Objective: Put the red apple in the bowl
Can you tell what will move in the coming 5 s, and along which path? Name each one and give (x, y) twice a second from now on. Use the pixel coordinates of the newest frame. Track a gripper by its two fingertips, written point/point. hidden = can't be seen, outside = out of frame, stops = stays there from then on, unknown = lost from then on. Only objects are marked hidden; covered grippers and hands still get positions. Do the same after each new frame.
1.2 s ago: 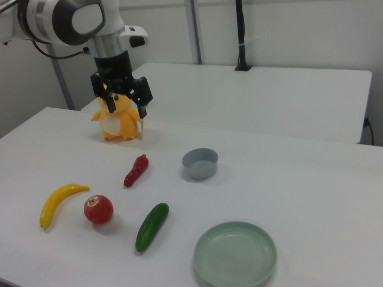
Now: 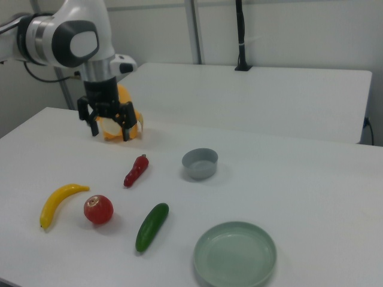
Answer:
red apple: (99, 209) (99, 209) (99, 209) (99, 209) (99, 209) (99, 209) (109, 193) (128, 161) (148, 140) (168, 134) (185, 136)
gripper: (126, 140)/(97, 136) (103, 169)/(74, 165) (98, 199)/(69, 197) (108, 208)/(81, 205) (112, 209)/(85, 207) (108, 213)/(87, 212) (109, 210)/(88, 209) (121, 175)/(100, 174) (159, 140)/(140, 137) (178, 135)/(160, 132) (195, 140)/(177, 136)

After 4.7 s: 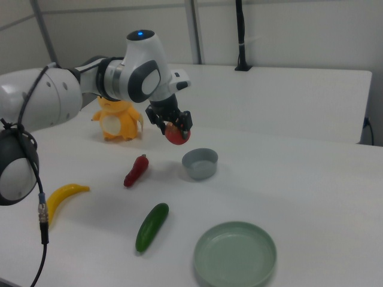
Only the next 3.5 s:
red apple: (178, 132) (192, 140) (200, 147) (202, 153) (202, 158) stops
gripper: (185, 138)/(167, 134) (201, 146)/(183, 142) (207, 155)/(190, 150) (207, 159)/(188, 154) (208, 154)/(185, 148) (184, 122)/(159, 117) (136, 113)/(110, 108) (121, 115)/(95, 108)

